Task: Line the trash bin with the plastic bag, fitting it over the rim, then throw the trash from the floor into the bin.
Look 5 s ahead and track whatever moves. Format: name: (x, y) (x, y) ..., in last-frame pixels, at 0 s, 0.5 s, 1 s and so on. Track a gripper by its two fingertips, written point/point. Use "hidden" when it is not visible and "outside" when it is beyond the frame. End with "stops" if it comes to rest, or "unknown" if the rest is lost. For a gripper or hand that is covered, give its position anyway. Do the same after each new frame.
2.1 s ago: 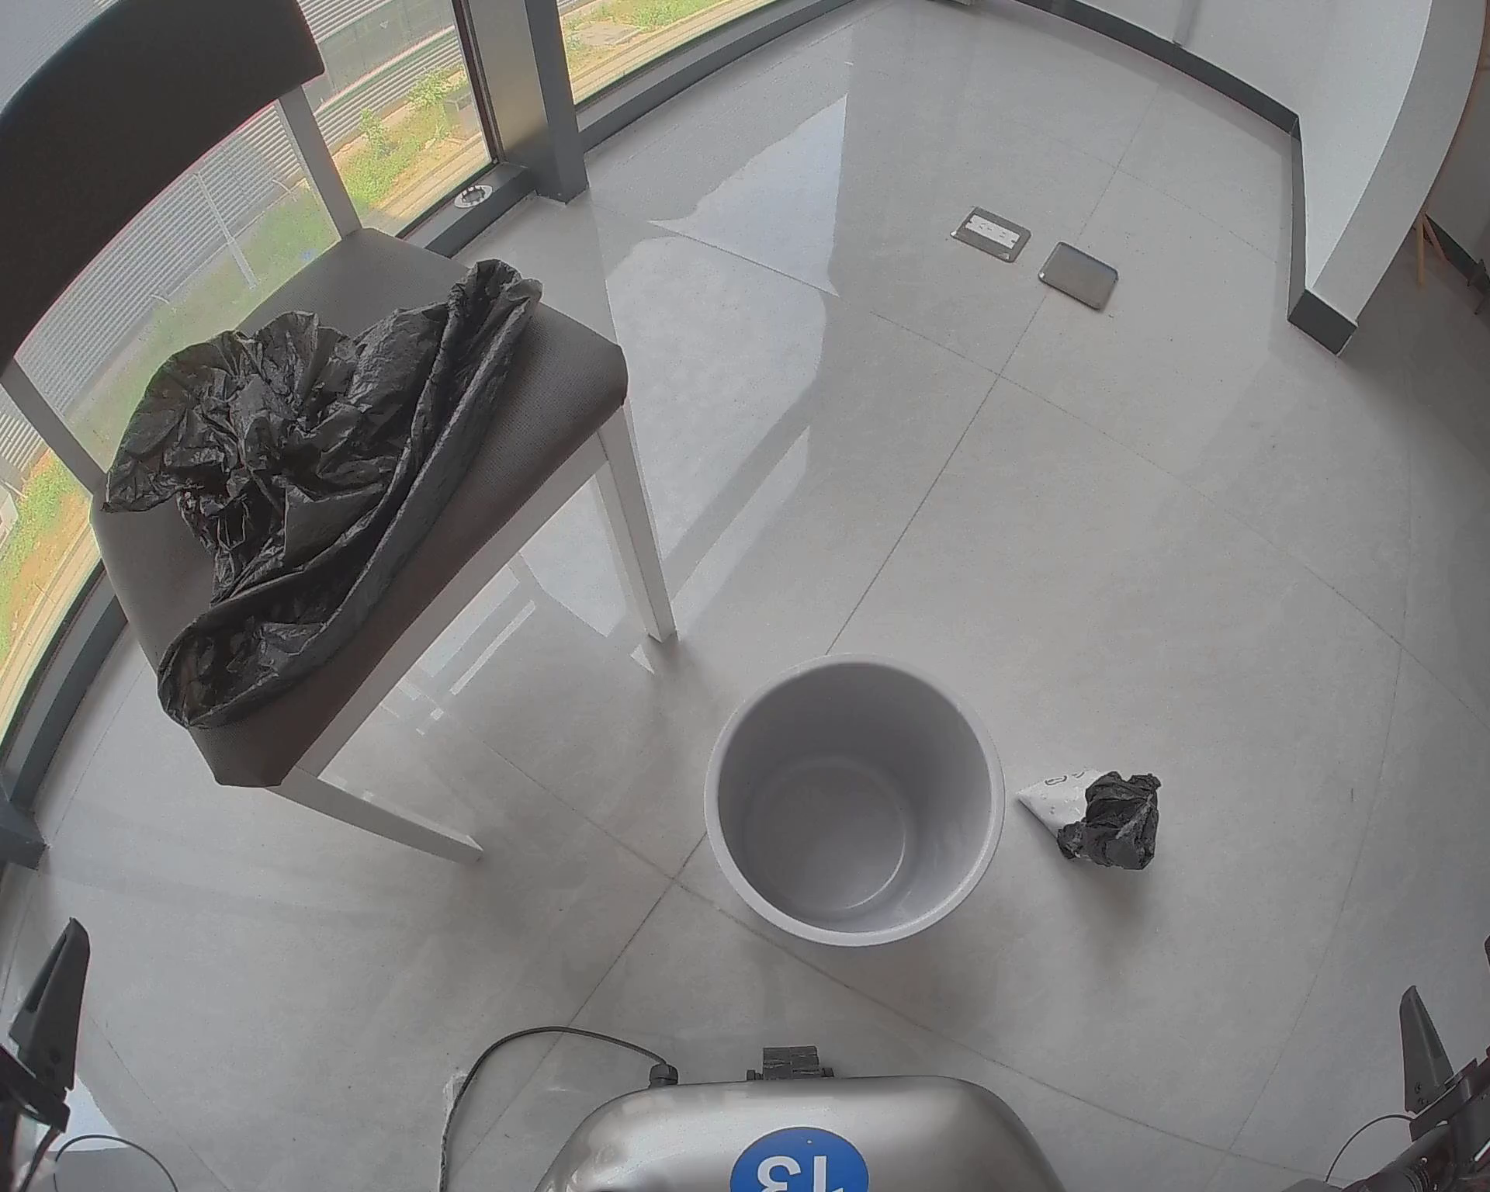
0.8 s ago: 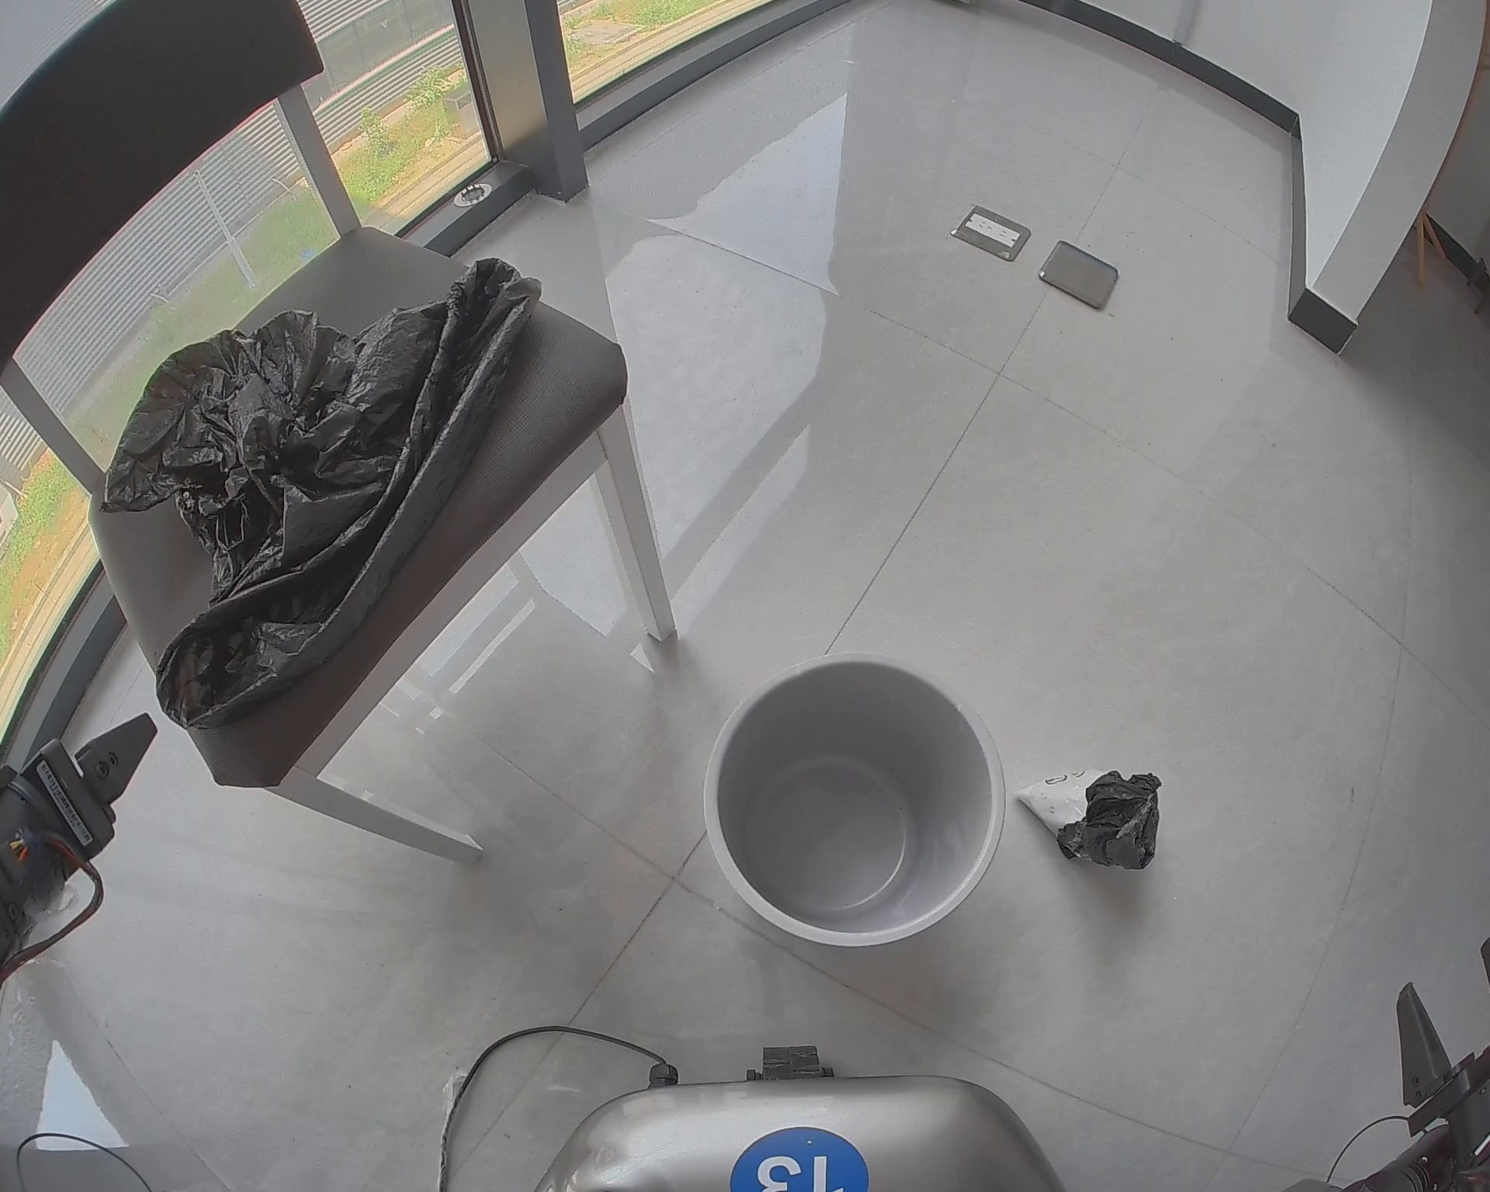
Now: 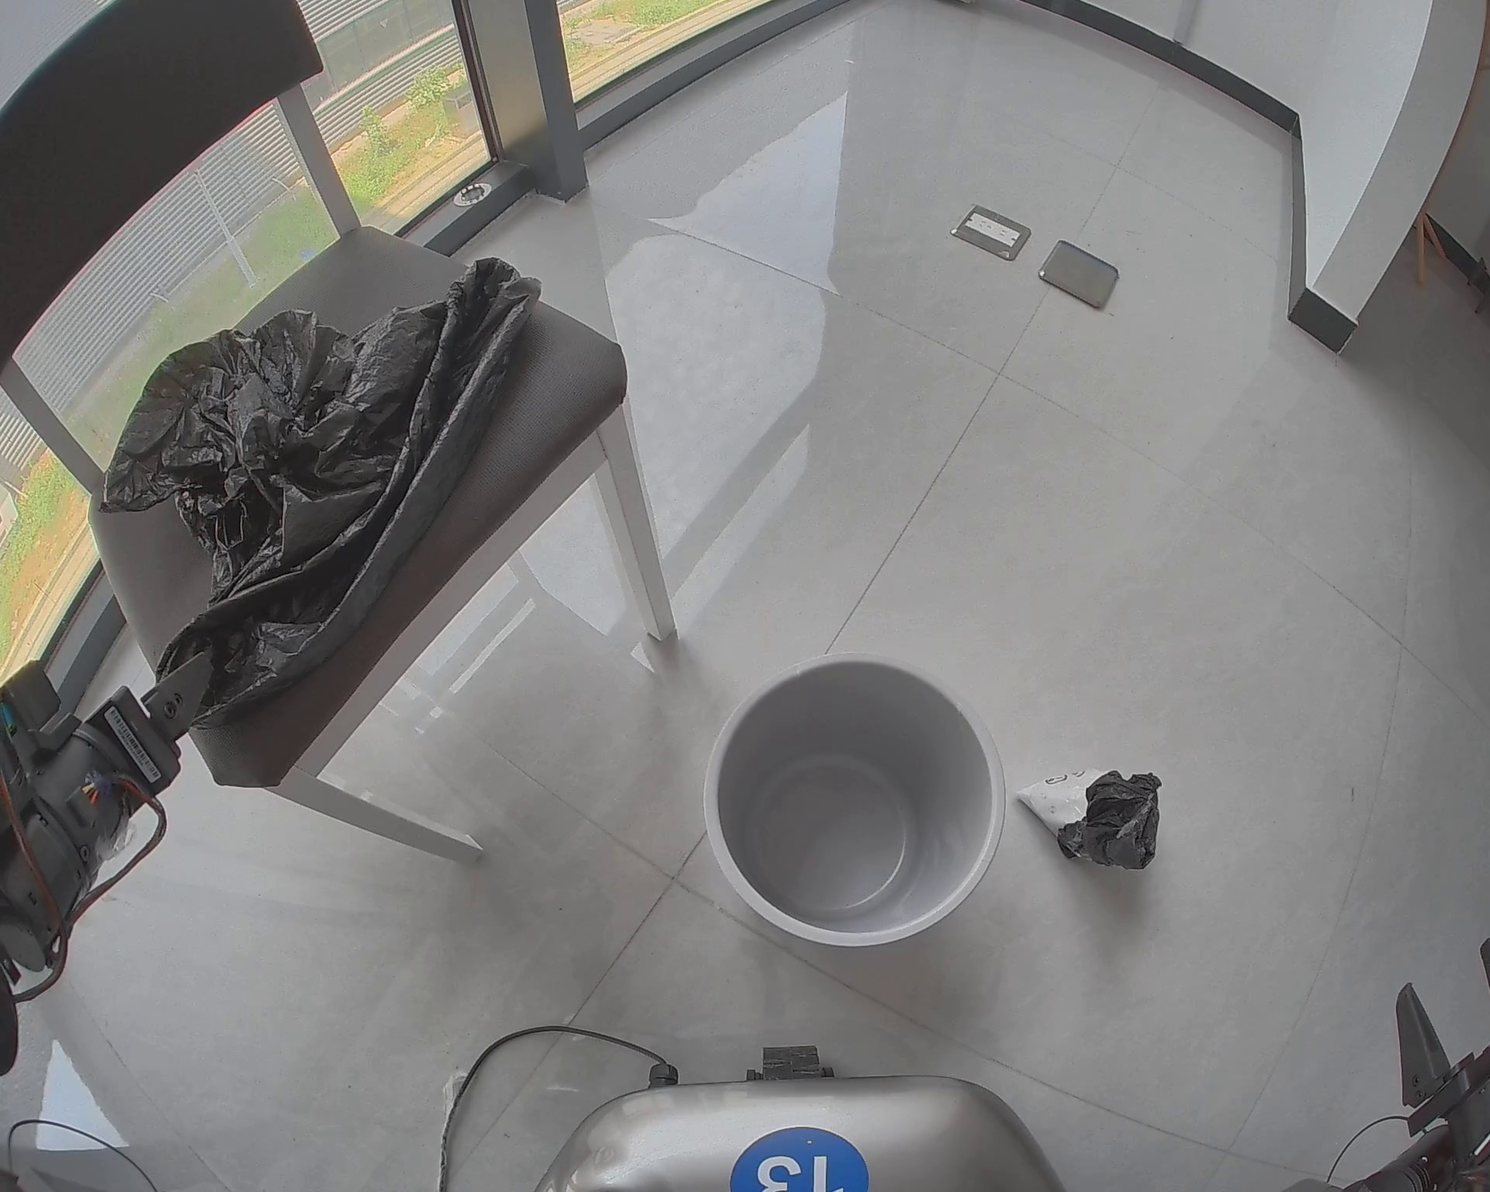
black plastic bag: (314, 477) (314, 477) (310, 482) (314, 497) (319, 512) (322, 528) (357, 566) (448, 640) (553, 657) (620, 581) (686, 477)
robot's left gripper: (124, 729)/(205, 666) (149, 708)/(234, 645) (195, 690)/(200, 687) (198, 726)/(203, 723) (224, 684)/(230, 682) (224, 716)/(230, 715) (251, 652)/(257, 652) (315, 670)/(322, 673) (416, 637)/(424, 640) (550, 404)/(561, 404) (636, 232)/(648, 228)
robot's right gripper: (1411, 985)/(1486, 946) (1411, 985)/(1486, 945) (1412, 985)/(1486, 945) (1411, 985)/(1486, 945) (1410, 986)/(1485, 946) (1410, 987)/(1488, 935) (1467, 869)/outside (1416, 876)/(1481, 812) (1347, 846)/(1410, 773) (1266, 855)/(1338, 778) (1184, 835)/(1262, 738)

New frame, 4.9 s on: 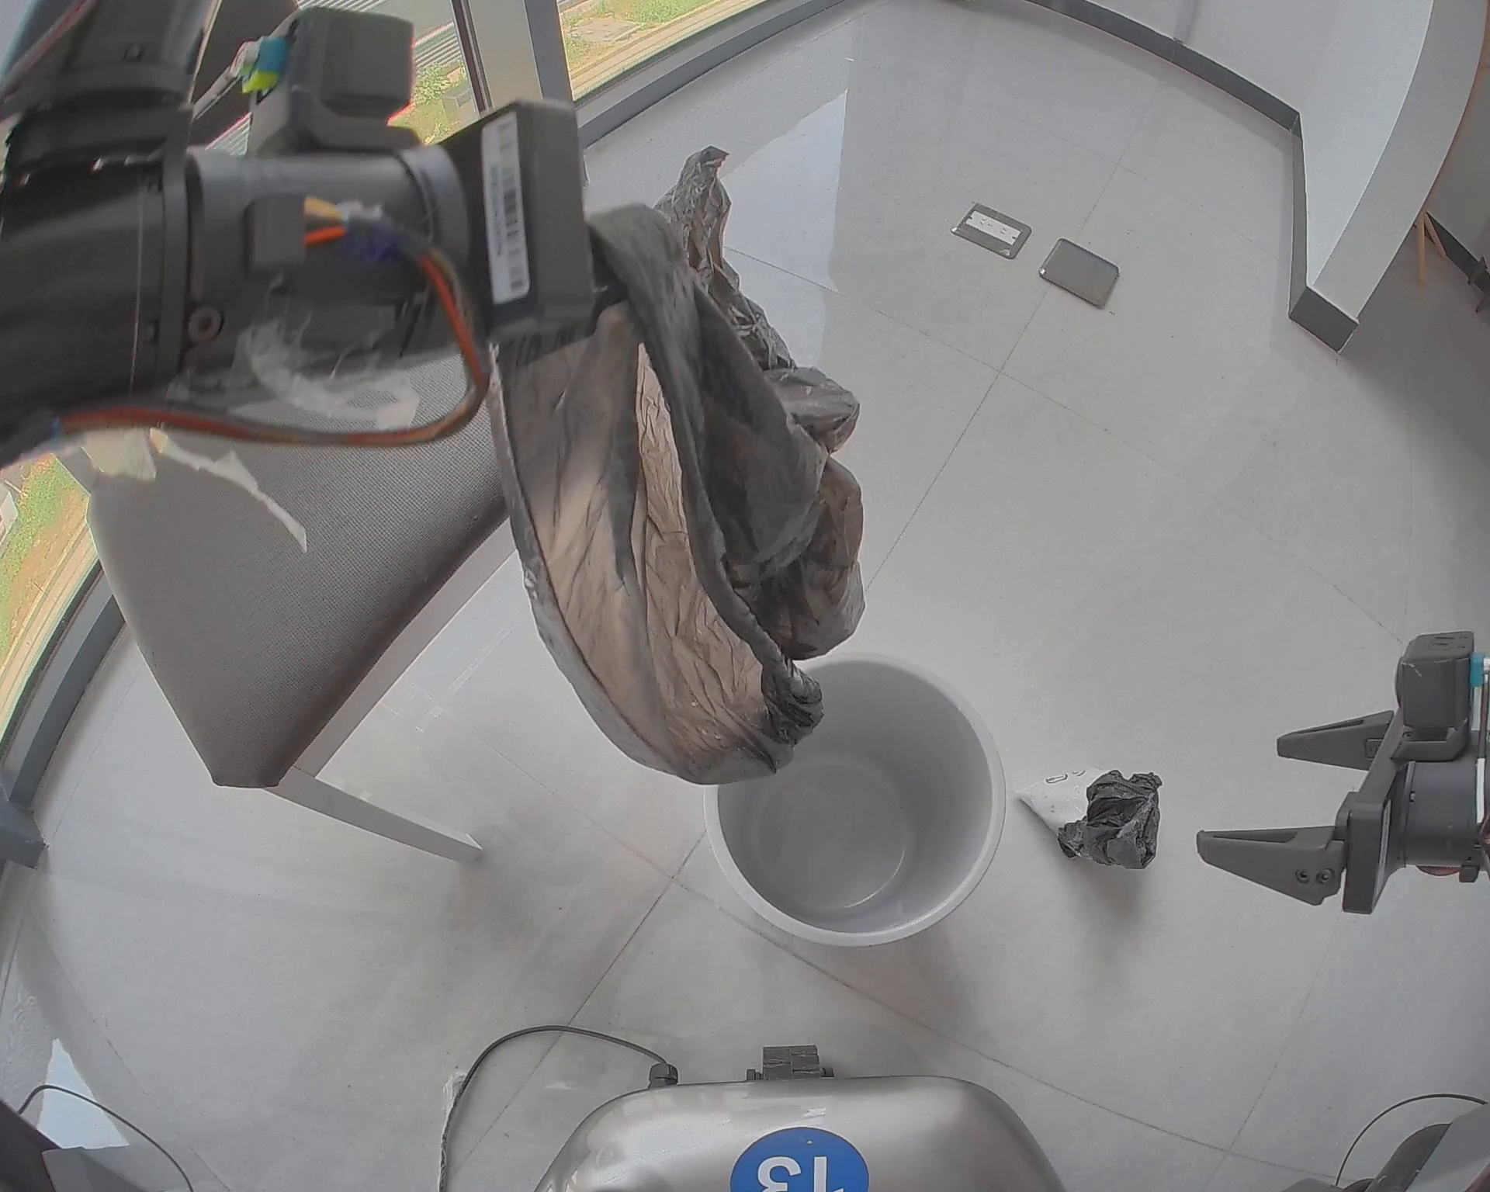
black plastic bag: (678, 482) (719, 456) (758, 419) (790, 397) (824, 396) (831, 400) (815, 435) (791, 673) (796, 788) (834, 883) (895, 930)
robot's left gripper: (620, 260)/(632, 257) (689, 220)/(701, 216) (733, 165)/(745, 160) (778, 120)/(791, 115) (817, 119)/(831, 113) (838, 116)/(852, 110) (803, 186)/(818, 180) (662, 543)/(676, 543) (597, 726)/(610, 729) (651, 855)/(664, 859) (784, 905)/(796, 908)
robot's right gripper: (1205, 837)/(1282, 748) (1072, 806)/(1157, 699) (922, 776)/(1013, 677) (880, 720)/(972, 631) (860, 653)/(956, 577) (853, 644)/(919, 593) (892, 646)/(896, 642) (963, 835)/(967, 830) (987, 921)/(990, 916) (1012, 997)/(1015, 993) (1040, 1019)/(1043, 1015)

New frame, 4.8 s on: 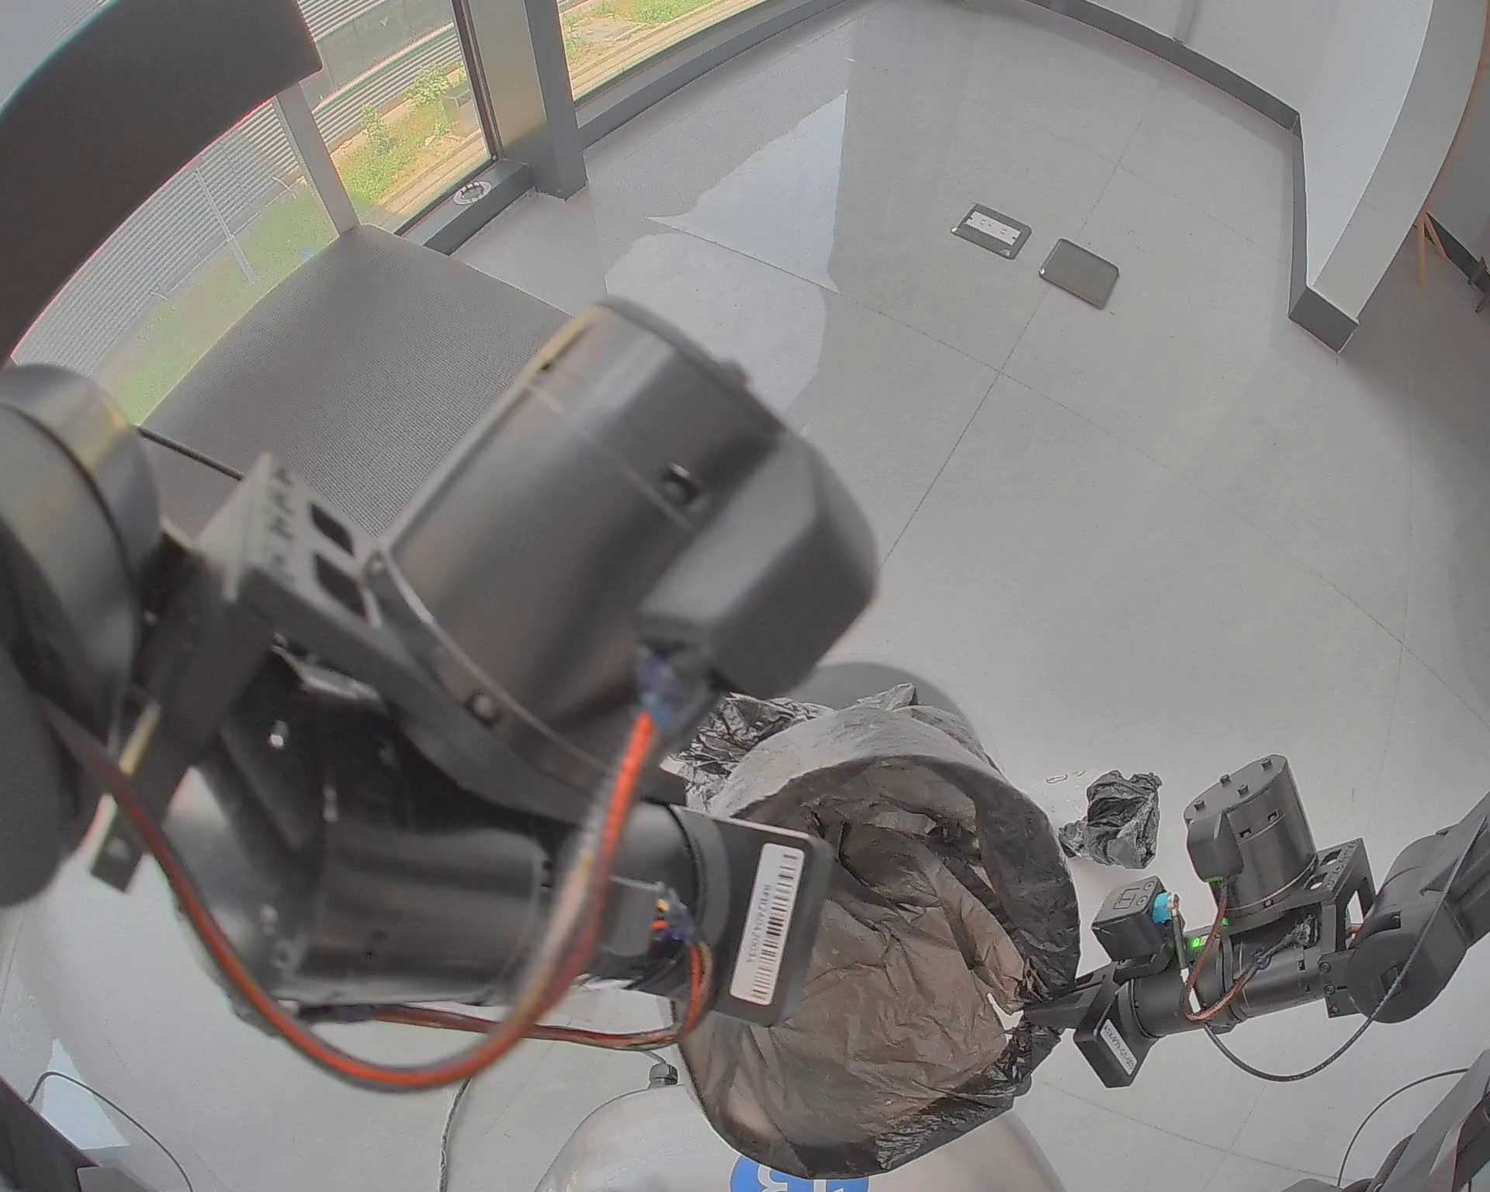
black plastic bag: (871, 927) (931, 936) (964, 866) (917, 866) (882, 856) (880, 817) (869, 804) (850, 805) stops
robot's left gripper: (735, 898)/(747, 902) (857, 901)/(869, 903) (862, 786)/(872, 787) (812, 809)/(821, 810) (754, 807)/(763, 808) (714, 786)/(722, 787) (673, 785)/(681, 786) (653, 778)/(661, 779) (663, 804)/(670, 805) (567, 828)/(693, 850) (526, 918)/(677, 976)
robot's right gripper: (1028, 1012)/(1031, 1007) (1071, 1014)/(1074, 1010) (1096, 972)/(1099, 969) (1053, 930)/(1056, 927) (1006, 935)/(1010, 931) (1016, 844)/(1019, 841) (1045, 794)/(1048, 792) (1033, 776)/(1054, 763) (1004, 801)/(1083, 746) (1015, 803)/(1094, 743) (1026, 849)/(1104, 782)

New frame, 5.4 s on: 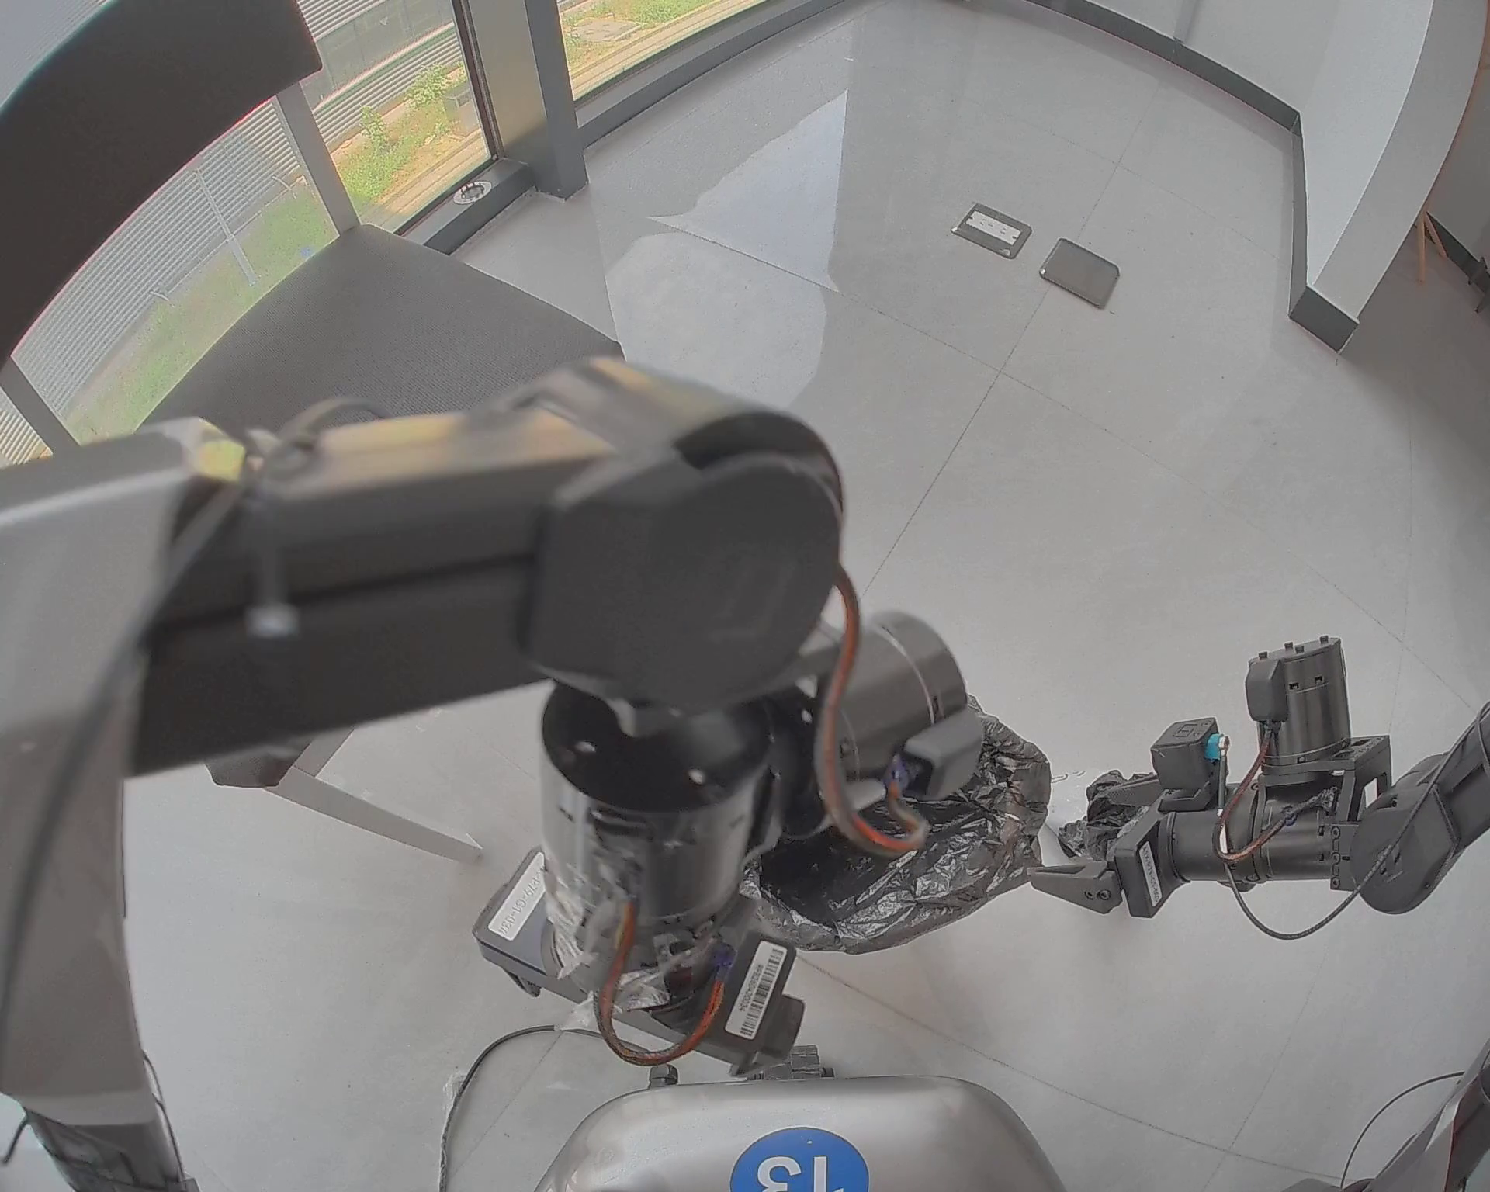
black plastic bag: (847, 812) (847, 812) (847, 812) (847, 812) (847, 812) (847, 812) (847, 812) (849, 812) (851, 809) (858, 787) (863, 769)
robot's left gripper: (543, 995)/(734, 1076) (550, 975)/(764, 1051) (449, 1013)/(638, 1113) (450, 1059)/(608, 1177) (515, 963)/(673, 1065) (482, 864)/(631, 955) (496, 766)/(652, 842) (511, 707)/(669, 778) (516, 701)/(675, 771) (530, 698)/(688, 768) (532, 703)/(689, 771)
robot's right gripper: (1033, 872)/(1110, 799) (1028, 886)/(1105, 810) (1026, 891)/(1103, 812) (1022, 897)/(1097, 814) (1010, 871)/(1084, 786) (944, 787)/(1015, 695) (888, 778)/(954, 685) (876, 754)/(939, 659) (906, 709)/(910, 703) (923, 624)/(926, 620) (930, 590)/(933, 587)

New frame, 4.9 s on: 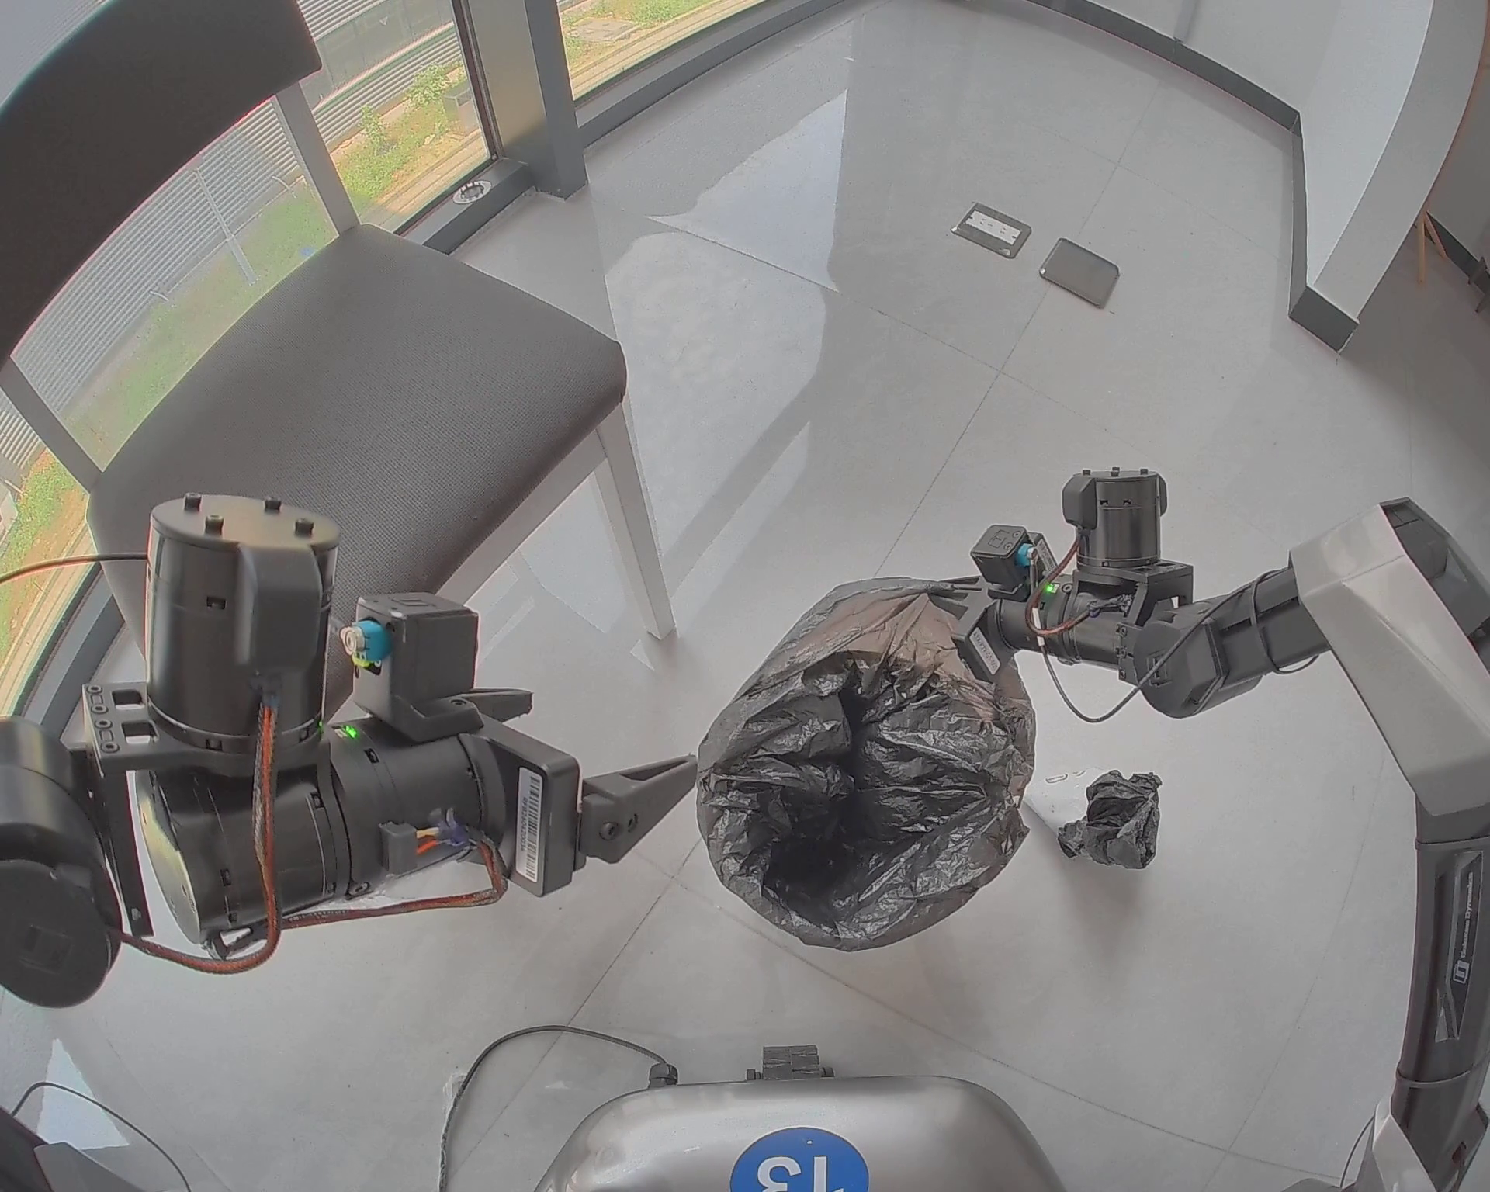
black plastic bag: (864, 766) (860, 782) (857, 799) stops
crumpled black and white trash: (1099, 817) (1099, 817) (1099, 817) (1099, 817) (1099, 817) (1099, 817) (1106, 817) (1133, 788) (1124, 706) (1046, 727) (954, 778)
robot's left gripper: (532, 704)/(689, 773) (542, 700)/(698, 766) (576, 720)/(731, 789) (638, 739)/(791, 809) (640, 719)/(794, 781) (682, 681)/(838, 734) (689, 690)/(843, 741) (698, 716)/(850, 769) (649, 786)/(797, 848) (613, 809)/(760, 873) (596, 795)/(742, 854)
robot's right gripper: (930, 594)/(933, 590) (905, 636)/(970, 561) (1007, 717)/(1075, 646) (1143, 767)/(1212, 708) (1123, 810)/(1187, 758) (1102, 822)/(1163, 775) (1119, 802)/(1124, 798) (1146, 773)/(1149, 771) (1151, 666)/(1154, 663) (1019, 673)/(1023, 667) (913, 770)/(916, 765)

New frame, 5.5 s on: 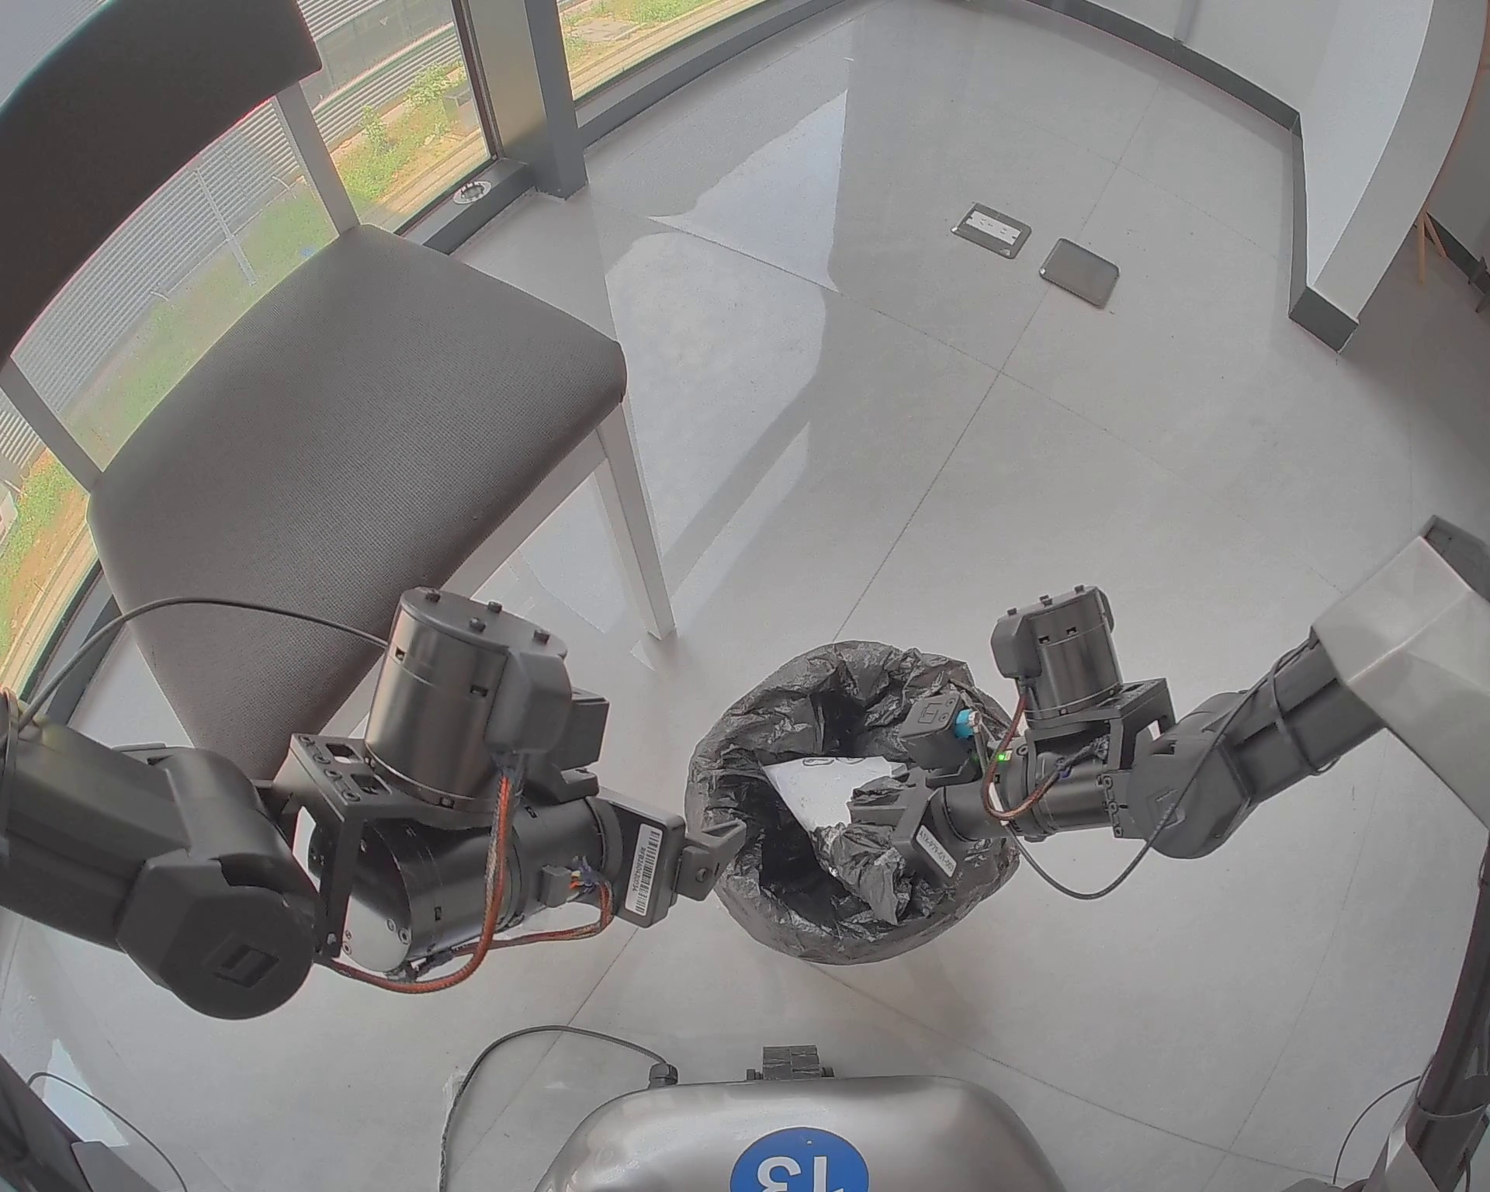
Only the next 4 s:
robot's left gripper: (588, 776)/(736, 834) (588, 759)/(738, 816) (590, 752)/(742, 808) (587, 746)/(740, 802) (451, 722)/(599, 763) (211, 605)/(347, 624) outside/(39, 846) outside/(22, 1074) outside/(79, 1066)
robot's right gripper: (852, 808)/(855, 803) (840, 828)/(843, 823) (826, 822)/(844, 795) (821, 798)/(882, 707) (1006, 700)/(1086, 616) (1277, 726)/(1361, 645) (1438, 843)/outside (1438, 1016)/outside (1449, 962)/outside

